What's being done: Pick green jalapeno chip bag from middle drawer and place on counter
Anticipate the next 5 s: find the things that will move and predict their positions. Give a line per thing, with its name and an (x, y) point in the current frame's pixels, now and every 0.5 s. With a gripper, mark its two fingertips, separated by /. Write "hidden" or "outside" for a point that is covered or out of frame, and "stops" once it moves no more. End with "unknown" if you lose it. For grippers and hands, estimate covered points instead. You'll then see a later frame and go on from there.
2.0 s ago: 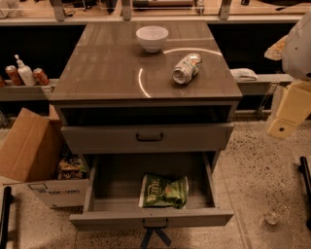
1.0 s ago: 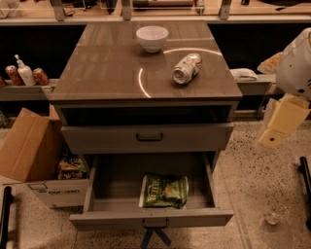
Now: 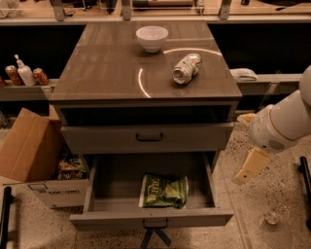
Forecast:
robot gripper with yellow fingers: (236, 182)/(238, 118) (229, 189)/(230, 129) (218, 196)/(218, 141) (204, 205)/(205, 154) (191, 213)/(191, 167) (185, 210)/(188, 167) (179, 206)/(185, 166) (175, 205)/(181, 170) (172, 202)/(177, 173) (168, 196)/(170, 184) (168, 196)/(170, 183)

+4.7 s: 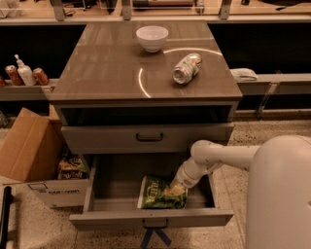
robot gripper with yellow fingers: (167, 195)/(168, 188) (169, 197)/(171, 181) (170, 202)/(174, 173) (171, 208)/(176, 168) (170, 210)/(175, 170) (170, 209)/(175, 172) (171, 204)/(176, 172) (171, 201)/(176, 171) (170, 205)/(176, 169) (170, 208)/(175, 169) (169, 209)/(173, 174)

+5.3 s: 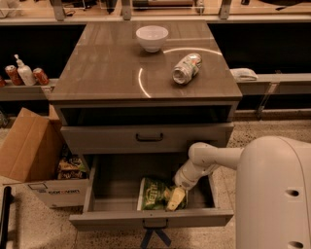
green jalapeno chip bag: (162, 196) (163, 198) (164, 197) (165, 191) (168, 184) (174, 176) (181, 167) (184, 163) (187, 158) (189, 151) (189, 139)
robot gripper with yellow fingers: (169, 210)/(172, 178) (169, 210)/(170, 185) (168, 201)/(168, 194) (171, 188)/(170, 184) (174, 181)/(173, 178) (183, 173)/(182, 169) (191, 165)/(191, 160) (195, 160)/(195, 155) (199, 155)/(198, 150) (203, 148)/(202, 143) (207, 137)/(206, 132)

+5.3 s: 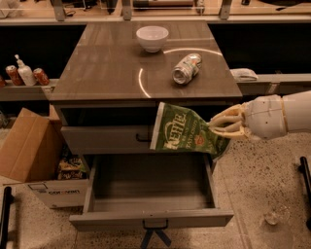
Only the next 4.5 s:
green jalapeno chip bag: (189, 131) (184, 124) (170, 102) (153, 74) (137, 55) (124, 44) (116, 43) (114, 53) (117, 65) (117, 65)
robot gripper with yellow fingers: (209, 129)/(208, 124) (204, 122)/(202, 117) (190, 100)/(189, 95) (173, 71)/(171, 66) (156, 52)/(155, 47) (140, 41)/(139, 36) (129, 40)/(128, 36) (125, 49)/(126, 38) (125, 64)/(132, 34) (137, 63)/(149, 16)

